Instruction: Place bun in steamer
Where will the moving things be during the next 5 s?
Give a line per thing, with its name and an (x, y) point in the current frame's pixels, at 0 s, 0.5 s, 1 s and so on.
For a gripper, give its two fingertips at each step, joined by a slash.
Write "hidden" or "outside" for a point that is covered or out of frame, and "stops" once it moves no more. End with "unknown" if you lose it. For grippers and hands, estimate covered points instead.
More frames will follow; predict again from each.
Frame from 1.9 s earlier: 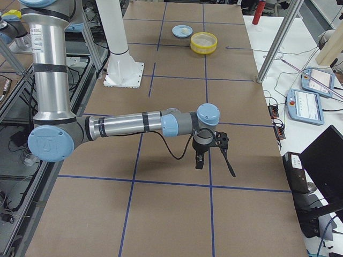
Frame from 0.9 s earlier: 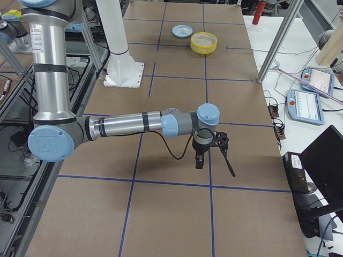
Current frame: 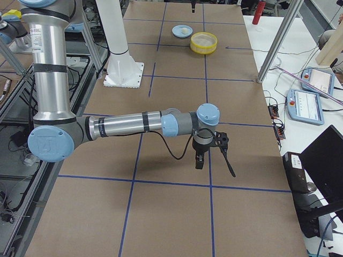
white bun: (185, 31) (185, 31) (185, 31) (185, 31) (185, 31) (185, 31) (185, 31) (185, 31) (186, 29) (190, 20) (199, 13)
left gripper: (193, 13)/(193, 11) (190, 20)/(190, 17) (187, 26)/(187, 23) (185, 31)/(185, 28) (184, 33)/(184, 30) (184, 33)/(184, 30) (184, 33)/(184, 30) (184, 33)/(184, 30) (185, 31)/(185, 29) (189, 22)/(189, 19) (199, 15)/(199, 13)

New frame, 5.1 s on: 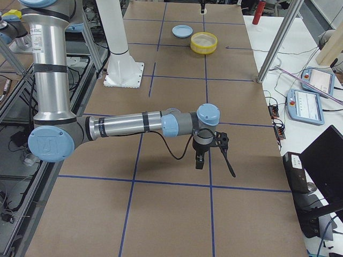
white bun: (203, 11) (204, 23) (205, 35) (205, 39) (204, 41) stops
left gripper: (203, 13)/(203, 11) (203, 26)/(203, 23) (204, 38)/(204, 35) (204, 41)/(204, 38) (204, 43)/(204, 40) (204, 42)/(204, 40) (204, 29)/(204, 27) (203, 16)/(203, 14) (203, 5)/(203, 3) outside outside

